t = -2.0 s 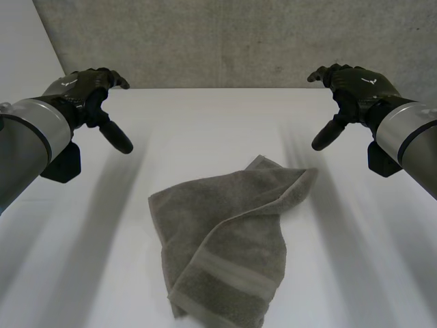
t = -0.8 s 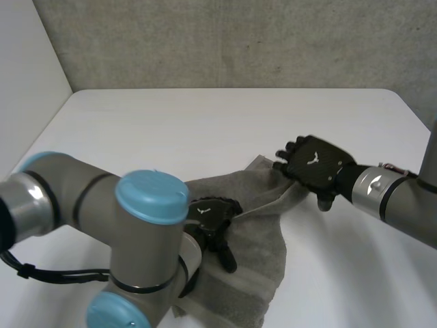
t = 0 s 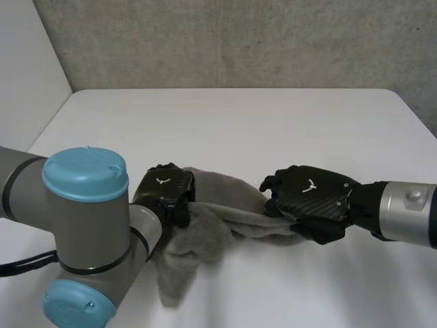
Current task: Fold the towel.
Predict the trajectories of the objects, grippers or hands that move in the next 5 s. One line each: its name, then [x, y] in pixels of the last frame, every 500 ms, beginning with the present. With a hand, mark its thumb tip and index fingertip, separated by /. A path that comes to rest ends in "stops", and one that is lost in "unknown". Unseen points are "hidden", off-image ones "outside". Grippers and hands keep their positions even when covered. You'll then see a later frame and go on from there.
gray towel: [210, 223] [213, 232] [214, 235] [216, 218] [248, 149] [308, 158] [304, 190] [303, 197] [298, 198] [286, 198] [191, 211]
left black robot hand: [184, 223]/[192, 203] [180, 239]/[188, 203] [172, 238]/[178, 204] [157, 195]/[163, 177] [125, 61]/[131, 44] [128, 88]/[134, 65] [198, 183]/[209, 146] [234, 209]/[250, 169] [238, 236]/[255, 188] [212, 213]/[225, 157] [136, 159]/[135, 95]
right black robot hand: [294, 228]/[268, 208] [287, 231]/[265, 214] [311, 240]/[284, 219] [311, 210]/[287, 191] [312, 88]/[296, 69] [309, 123]/[287, 96] [318, 200]/[285, 155] [348, 210]/[311, 152] [326, 203]/[297, 162] [305, 185]/[285, 163] [213, 187]/[190, 163]

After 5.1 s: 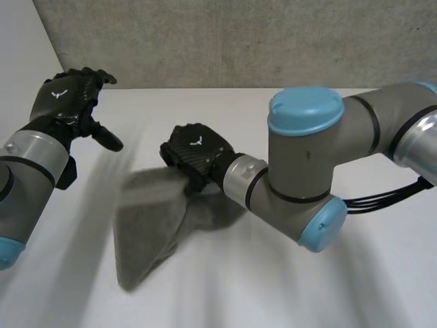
gray towel: [168, 215] [183, 210] [182, 204] [186, 199] [206, 198] [213, 201] [213, 201] [208, 195] [208, 195] [212, 192] [214, 189]
left black robot hand: [119, 147]/[114, 81] [153, 180]/[158, 114] [159, 178]/[163, 136] [155, 178]/[157, 155] [121, 189]/[117, 157] [128, 208]/[131, 146] [141, 271]/[176, 213] [141, 264]/[175, 207] [158, 269]/[186, 212] [191, 251]/[212, 196] [198, 239]/[212, 216]
right black robot hand: [191, 188]/[167, 163] [279, 187]/[249, 131] [275, 178]/[257, 140] [283, 163]/[273, 140] [324, 143]/[308, 119] [321, 189]/[291, 143] [300, 223]/[280, 201] [273, 156]/[262, 146] [274, 156]/[264, 147] [273, 161]/[264, 151] [275, 162]/[263, 152]

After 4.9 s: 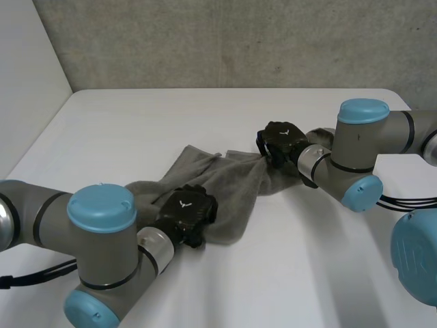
gray towel: [213, 191] [217, 184] [218, 172] [222, 168] [229, 167] [229, 180] [230, 192] [230, 194] [230, 189] [234, 183] [245, 196]
left black robot hand: [197, 243]/[212, 220] [200, 221]/[210, 197] [188, 159]/[201, 134] [180, 151]/[191, 127] [172, 146]/[183, 120] [171, 149]/[182, 125] [170, 153]/[181, 130] [169, 152]/[180, 130] [169, 154]/[180, 131] [133, 131]/[143, 120] [158, 153]/[168, 135]
right black robot hand: [273, 164]/[263, 154] [281, 153]/[265, 141] [280, 215]/[255, 152] [282, 182]/[262, 138] [287, 153]/[264, 124] [286, 184]/[249, 143] [284, 216]/[234, 162] [246, 252]/[208, 228] [224, 210]/[203, 192] [263, 182]/[251, 169] [276, 206]/[254, 185]

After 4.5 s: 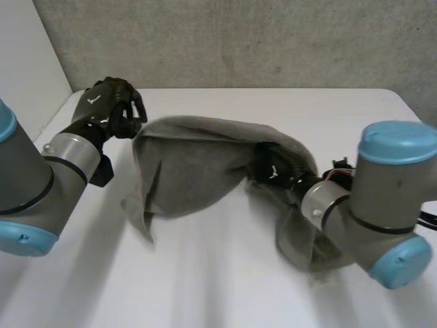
gray towel: [234, 183] [245, 196] [256, 208] [265, 218] [267, 218] [268, 218] [245, 156] [212, 108] [204, 188] [205, 185] [206, 181]
left black robot hand: [133, 131]/[143, 120] [158, 153]/[168, 135] [183, 176]/[192, 151] [205, 194]/[212, 165] [212, 196]/[219, 168] [206, 194]/[212, 173] [171, 122]/[175, 101] [152, 97]/[157, 75] [175, 225]/[186, 199] [163, 216]/[173, 190] [151, 208]/[160, 182]
right black robot hand: [263, 182]/[251, 169] [276, 206]/[254, 185] [290, 230]/[256, 200] [303, 242]/[263, 205] [318, 204]/[287, 164] [306, 199]/[288, 173] [280, 122]/[265, 103] [265, 98]/[246, 78] [275, 223]/[246, 201] [279, 191]/[256, 171] [283, 159]/[266, 141]

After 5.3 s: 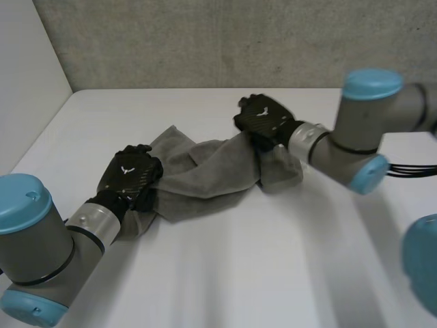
gray towel: [204, 178] [204, 180] [203, 180] [208, 184] [213, 187] [217, 190] [220, 194] [220, 195] [220, 193] [228, 187] [237, 192]
left black robot hand: [148, 206]/[158, 180] [147, 209]/[157, 182] [146, 206]/[156, 178] [148, 208]/[158, 182] [150, 210]/[159, 186] [152, 213]/[161, 189] [148, 208]/[162, 177] [147, 208]/[159, 178] [153, 212]/[164, 182] [153, 215]/[160, 189] [140, 222]/[148, 198]
right black robot hand: [256, 143]/[238, 126] [266, 157]/[230, 111] [269, 228]/[235, 181] [278, 225]/[250, 188] [287, 222]/[264, 194] [296, 219]/[279, 201] [314, 210]/[290, 188] [308, 216]/[282, 188] [309, 210]/[289, 186] [328, 183]/[311, 161] [344, 196]/[322, 175]

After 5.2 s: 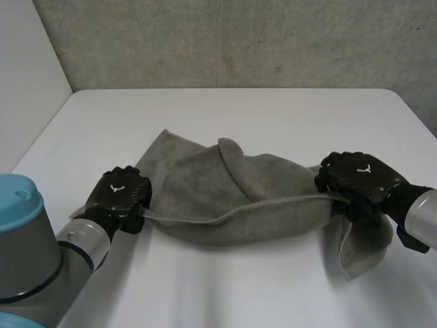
gray towel: [238, 198] [236, 102] [225, 143] [239, 198] [239, 197] [242, 201] [243, 203] stops
left black robot hand: [137, 228]/[146, 204] [101, 49]/[106, 27] [98, 129]/[105, 102] [131, 211]/[140, 187] [122, 205]/[131, 181] [123, 207]/[132, 182] [123, 208]/[133, 183] stops
right black robot hand: [343, 208]/[321, 189] [330, 61]/[312, 39] [316, 162]/[295, 144] [329, 241]/[304, 220] [342, 243]/[321, 221] [347, 257]/[323, 234] [361, 255]/[330, 229] [354, 266]/[326, 241] [348, 263]/[324, 243] [341, 266]/[315, 245] [337, 268]/[310, 245]

